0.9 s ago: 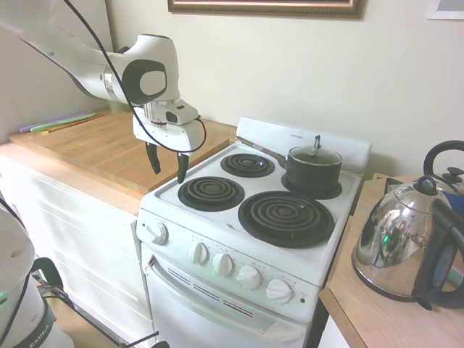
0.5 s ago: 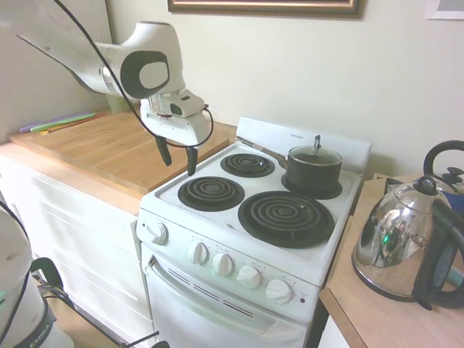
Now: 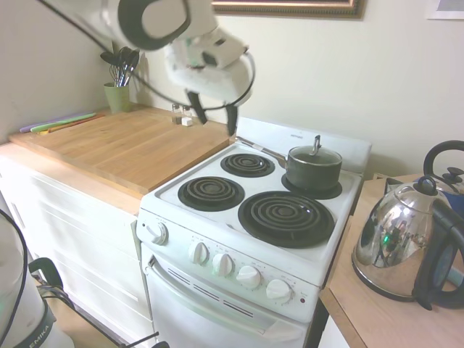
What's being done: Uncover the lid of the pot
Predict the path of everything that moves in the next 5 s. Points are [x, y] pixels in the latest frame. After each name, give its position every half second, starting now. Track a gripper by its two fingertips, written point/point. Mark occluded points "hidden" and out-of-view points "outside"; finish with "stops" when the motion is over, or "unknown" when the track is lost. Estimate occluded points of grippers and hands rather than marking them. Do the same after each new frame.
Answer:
glass pot lid with metal handle: [315, 154] [315, 154] [315, 154] [315, 154] [315, 153] [316, 152] [310, 148] [262, 122] [219, 109] [189, 130] [169, 147]
robot gripper: [204, 124]/[231, 136] [273, 103]/[303, 111] [295, 126]/[324, 133] [301, 135]/[325, 143] [309, 139]/[324, 144] [312, 141]/[322, 144] [309, 140]/[314, 141] [260, 115]/[265, 115] [216, 102]/[221, 101] [186, 124]/[191, 124] [166, 141]/[171, 142]

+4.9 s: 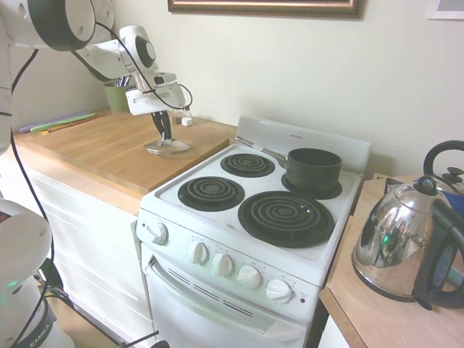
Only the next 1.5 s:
glass pot lid with metal handle: [167, 146] [180, 151] stops
robot gripper: [165, 140]/[170, 141] [176, 146]/[181, 147] [175, 146]/[181, 148] [173, 146]/[184, 146]

